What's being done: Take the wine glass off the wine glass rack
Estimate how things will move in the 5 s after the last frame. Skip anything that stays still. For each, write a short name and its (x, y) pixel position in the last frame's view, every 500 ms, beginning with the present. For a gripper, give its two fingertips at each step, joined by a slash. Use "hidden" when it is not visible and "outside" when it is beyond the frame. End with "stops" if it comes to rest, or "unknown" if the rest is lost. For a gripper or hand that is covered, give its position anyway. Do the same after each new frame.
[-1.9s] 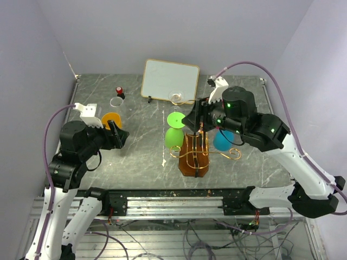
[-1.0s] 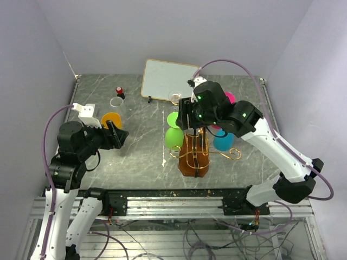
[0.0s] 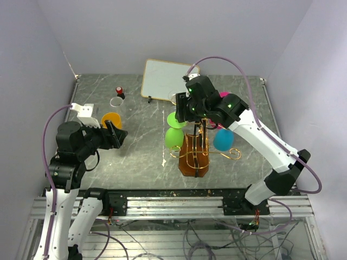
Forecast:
robot's right gripper: (177, 117)/(187, 114) (175, 116)/(183, 116) (175, 117)/(183, 117) (177, 119)/(184, 120) (178, 117)/(183, 119) (177, 117)/(180, 118) (176, 117)/(178, 118) (176, 116)/(179, 117) (175, 115)/(178, 116) (173, 116)/(175, 117) (172, 117)/(173, 118)

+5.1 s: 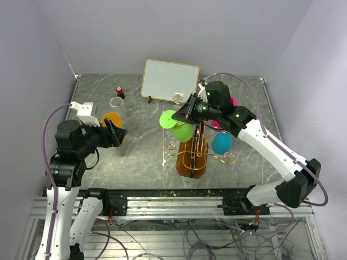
green wine glass: (178, 128) (176, 128) (179, 132) (181, 132) (184, 128) (176, 123) (153, 121) (154, 121) (173, 120) (184, 114) (195, 109)
robot's left gripper: (111, 129)/(126, 130) (111, 129)/(126, 130) (111, 129)/(126, 130) (111, 129)/(126, 129) (111, 129)/(126, 129) (111, 128)/(126, 129) (111, 129)/(126, 129) (112, 129)/(126, 128) (130, 122)/(139, 119) (166, 105)/(170, 104) (179, 106)/(178, 106)
robot's right gripper: (172, 117)/(173, 117) (172, 117)/(173, 117) (174, 120)/(175, 120) (180, 117)/(180, 118) (185, 112)/(185, 113) (178, 105)/(178, 106) (156, 105)/(156, 105) (173, 123)/(172, 123) (201, 114)/(201, 114) (218, 109)/(218, 109) (226, 109)/(226, 109)

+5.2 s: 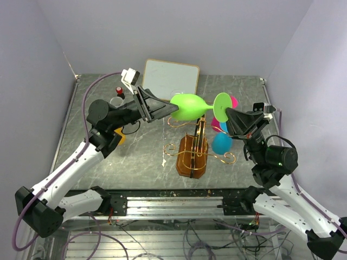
green wine glass: (199, 107) (198, 105) (196, 104) (178, 108) (136, 119) (120, 141) (109, 154) (108, 153) (108, 152) (108, 150) (107, 149)
robot's left gripper: (180, 107)/(178, 107) (183, 108)/(183, 108) (181, 107)/(181, 107) (177, 106)/(177, 106) (134, 119)/(134, 119) (119, 142)/(119, 142) (116, 148)/(116, 148) (115, 145)/(115, 145) (116, 144)/(116, 144) (108, 144)/(122, 142) (105, 136)/(122, 132)
robot's right gripper: (226, 108)/(226, 108) (233, 105)/(232, 105) (232, 102)/(228, 104) (260, 99)/(262, 102) (258, 114)/(269, 114) (269, 121)/(279, 122) (265, 125)/(275, 125) (259, 124)/(270, 125) (262, 126)/(272, 127) (244, 126)/(254, 126) (233, 124)/(245, 125)

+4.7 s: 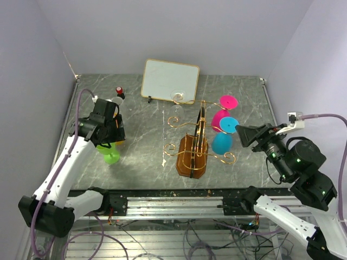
clear wine glass: (177, 107) (177, 107) (177, 107) (177, 107) (177, 107) (177, 107) (179, 107) (182, 107) (184, 106) (186, 105) (183, 107)
robot's left gripper: (105, 140)/(122, 138) (106, 131)/(123, 128) (108, 134)/(124, 133) stops
robot's right gripper: (237, 125)/(248, 125) (231, 117)/(244, 118) (200, 105)/(213, 105) (180, 99)/(193, 98) (181, 87)/(191, 87) (178, 89)/(188, 88) (176, 94)/(182, 94) (176, 96)/(181, 96) (179, 95)/(182, 95) stops

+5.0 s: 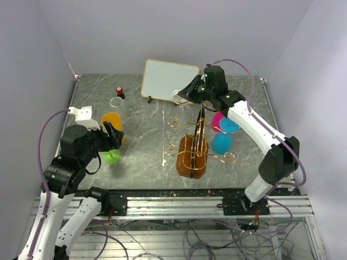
clear wine glass: (183, 107) (178, 107) (176, 105) (181, 98) (186, 91) (183, 90) (198, 115) (199, 125) (196, 123) (195, 123) (195, 126)
robot's left gripper: (107, 133)/(122, 132) (107, 133)/(122, 132) (107, 133)/(122, 132) (107, 133)/(123, 132) (107, 133)/(123, 132) (108, 133)/(124, 133) (135, 118)/(145, 122) (153, 99)/(150, 107) (174, 114)/(169, 121) (176, 120)/(170, 125) (180, 127)/(178, 128)
robot's right gripper: (179, 94)/(180, 95) (176, 94)/(177, 95) (177, 92)/(178, 93) (189, 89)/(190, 89) (184, 77)/(185, 77) (188, 85)/(188, 85) (215, 128)/(215, 127) (230, 141)/(229, 140) (228, 123)/(227, 123) (230, 118)/(228, 118) (236, 126)/(234, 126)

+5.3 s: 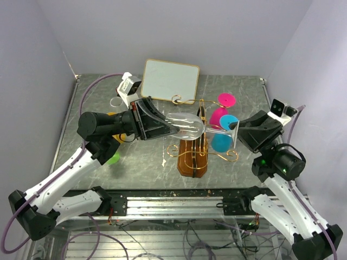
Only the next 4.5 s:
clear wine glass: (195, 128) (183, 120) (144, 114) (141, 118) (140, 117) (139, 115) (138, 114) (137, 112) stops
robot's left gripper: (179, 128)/(177, 130) (172, 123)/(172, 124) (145, 114)/(147, 114) (143, 119)/(146, 119) (146, 118)/(148, 118) (146, 113)/(148, 113) (146, 112)/(148, 112) (135, 104)/(151, 105) (117, 109)/(137, 109) (118, 135)/(135, 137)
robot's right gripper: (236, 126)/(231, 122) (245, 111)/(242, 105) (257, 107)/(264, 109) (258, 111)/(267, 113) (266, 116)/(275, 118) (265, 117)/(274, 120) (266, 117)/(275, 120) (266, 117)/(275, 120) (259, 116)/(269, 120) (243, 113)/(255, 120)

